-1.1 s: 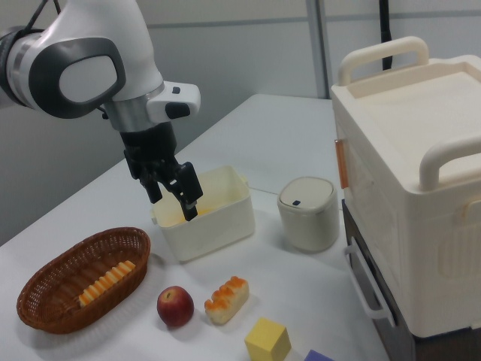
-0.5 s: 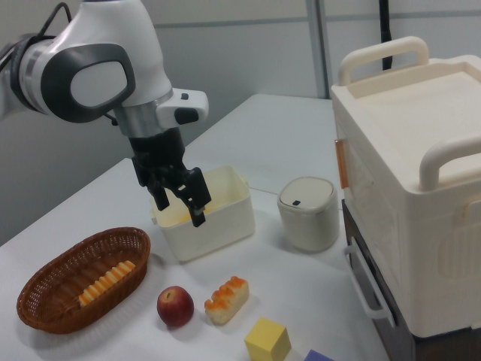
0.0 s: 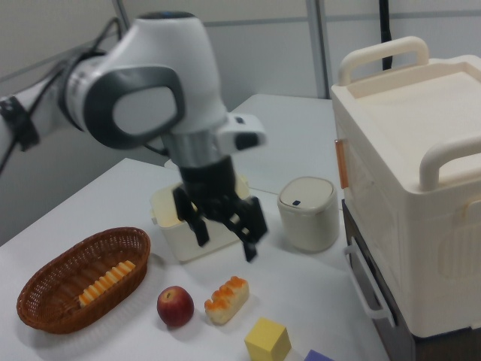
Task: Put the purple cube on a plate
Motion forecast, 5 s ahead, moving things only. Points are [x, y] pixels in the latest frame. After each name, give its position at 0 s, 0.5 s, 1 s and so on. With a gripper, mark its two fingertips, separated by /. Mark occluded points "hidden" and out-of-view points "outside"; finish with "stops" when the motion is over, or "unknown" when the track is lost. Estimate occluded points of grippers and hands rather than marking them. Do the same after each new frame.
gripper: [251, 258]/[208, 245] [325, 321]/[276, 303] outside/[293, 359] outside outside outside outside outside outside outside/[297, 337] [257, 258]/[225, 242]

